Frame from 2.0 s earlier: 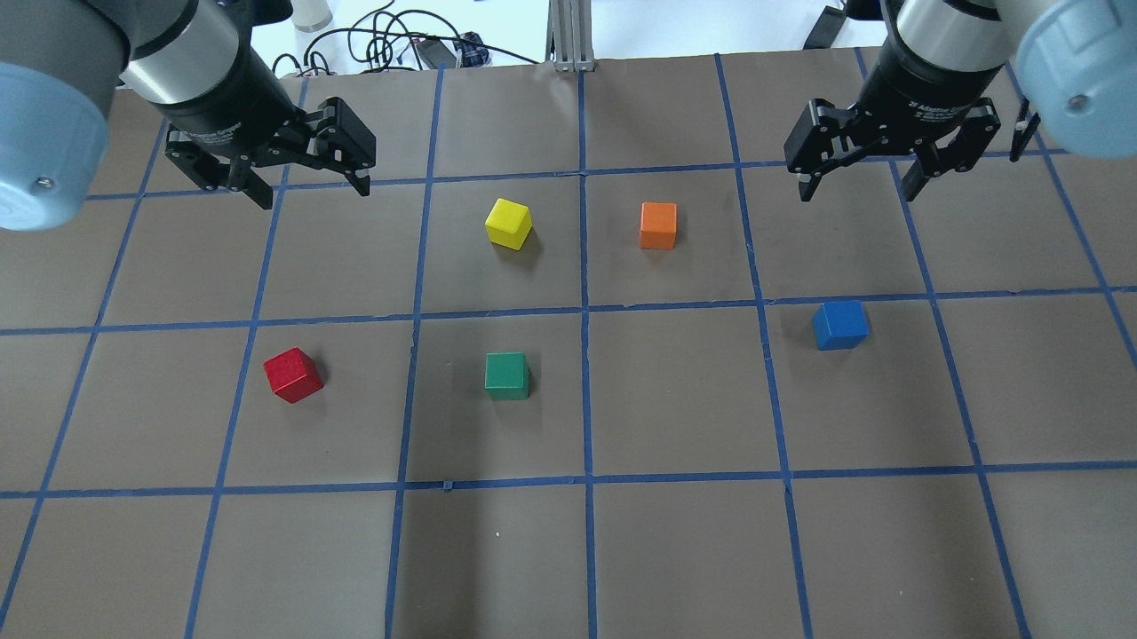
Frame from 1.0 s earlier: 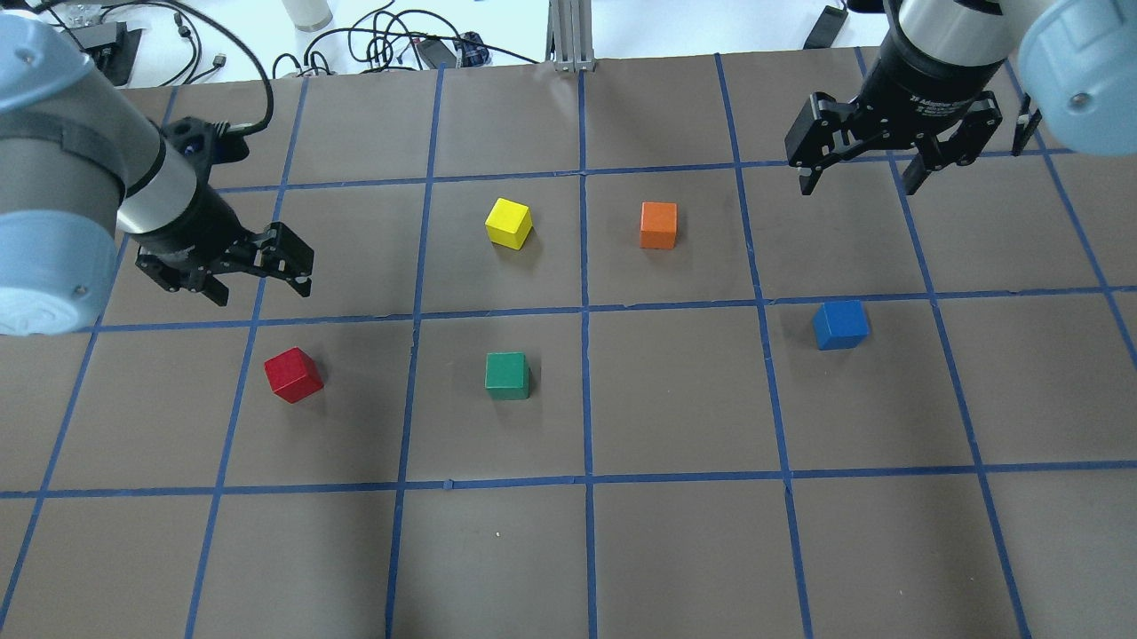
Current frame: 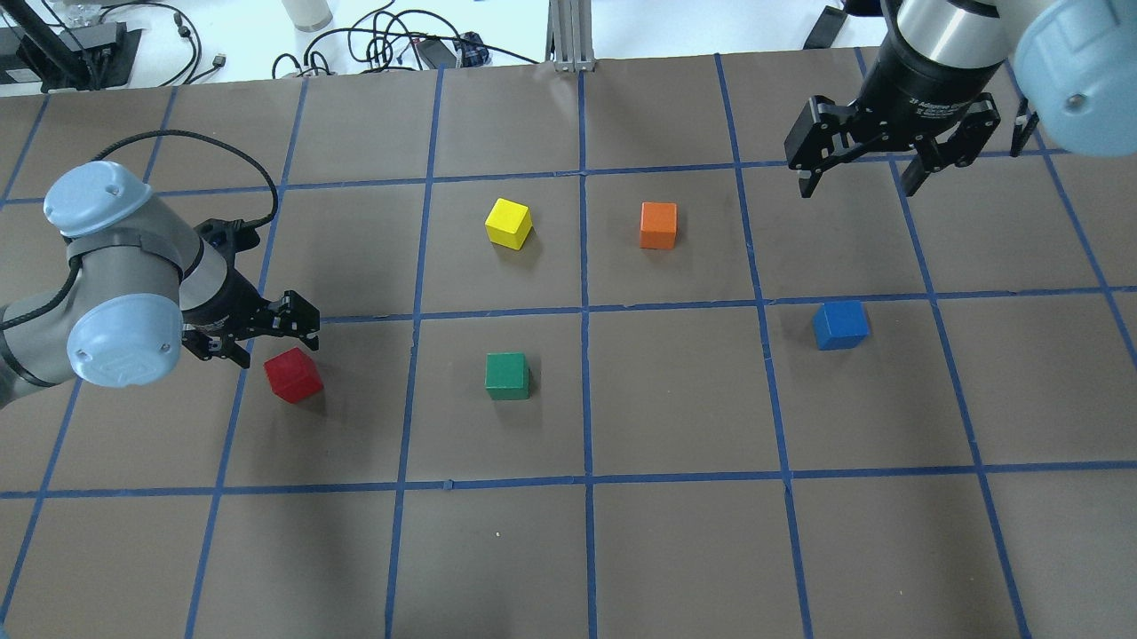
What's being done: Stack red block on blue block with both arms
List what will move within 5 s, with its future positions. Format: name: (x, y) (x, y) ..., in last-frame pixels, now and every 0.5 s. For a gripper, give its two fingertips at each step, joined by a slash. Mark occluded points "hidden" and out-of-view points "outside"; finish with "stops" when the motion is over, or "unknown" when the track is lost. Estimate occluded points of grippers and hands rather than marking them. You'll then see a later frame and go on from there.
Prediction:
red block: (293, 375) (295, 375) (289, 352) (379, 336) (489, 321) (598, 306) (622, 313) (627, 321) stops
robot's left gripper: (251, 361)/(314, 345) (268, 374)/(324, 356) (274, 362)/(310, 351) (316, 251)/(356, 246) (499, 241)/(539, 236) (590, 294)/(628, 291) (603, 316)/(646, 313) (547, 284)/(613, 278) (385, 226)/(458, 214) (260, 190)/(343, 175) (226, 192)/(312, 178)
robot's right gripper: (808, 189)/(901, 189) (808, 190)/(901, 189) (809, 190)/(902, 190) (811, 190)/(904, 189) (812, 190)/(906, 189) (814, 190)/(907, 188) (815, 187)/(909, 186) (813, 187)/(906, 187) (721, 226)/(808, 229) (606, 301)/(675, 309) (593, 319)/(655, 328)

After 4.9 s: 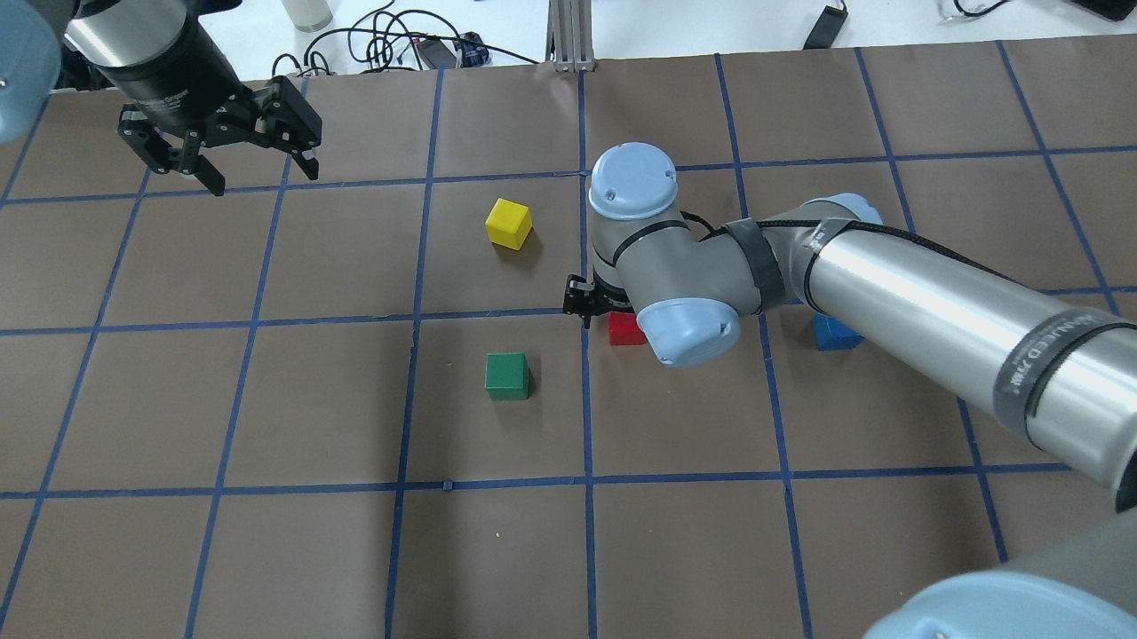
red block: (627, 321) (637, 313) (647, 305) (717, 302) (799, 301) (857, 301) (862, 308) stops
robot's left gripper: (227, 188)/(313, 173) (233, 212)/(318, 197) (237, 225)/(322, 210) stops
robot's right gripper: (594, 320)/(656, 328) (593, 315)/(652, 323) (620, 309)/(658, 310) (747, 277)/(790, 276) (822, 299)/(864, 297) (835, 299)/(876, 297) (836, 310)/(877, 308) stops

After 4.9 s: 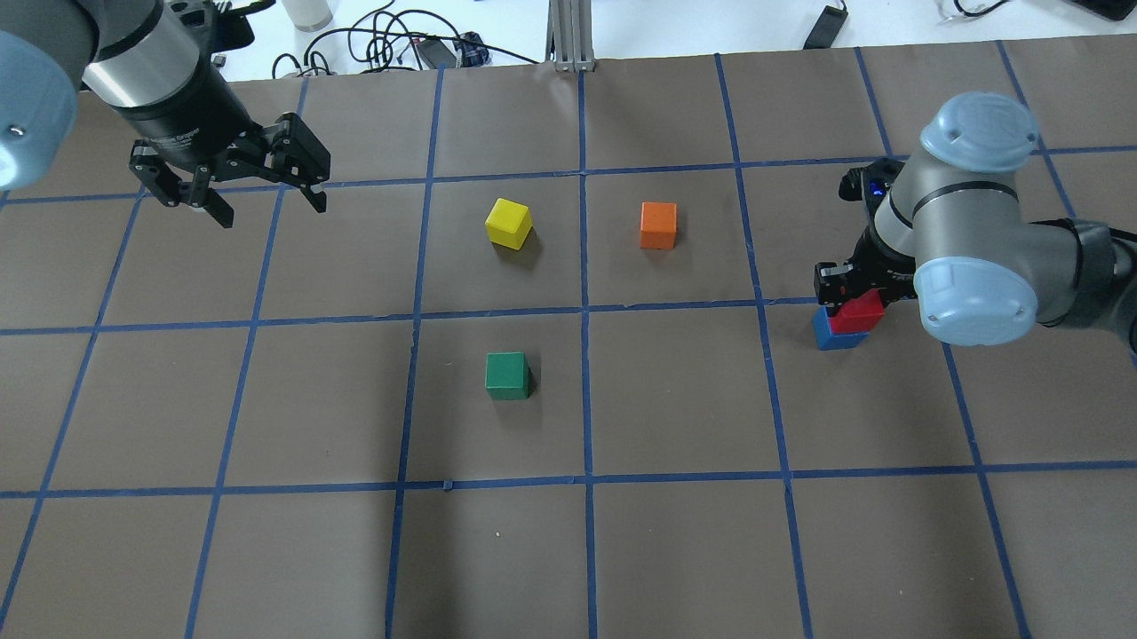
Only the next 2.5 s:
robot's left gripper: (235, 220)/(320, 206) (235, 221)/(320, 207) (235, 222)/(320, 208) (236, 222)/(322, 208) (240, 217)/(325, 203) (274, 215)/(363, 211)
robot's right gripper: (833, 308)/(873, 306) (831, 310)/(873, 308) (824, 304)/(887, 301) (835, 245)/(911, 239) (800, 197)/(890, 189) (795, 185)/(887, 178)

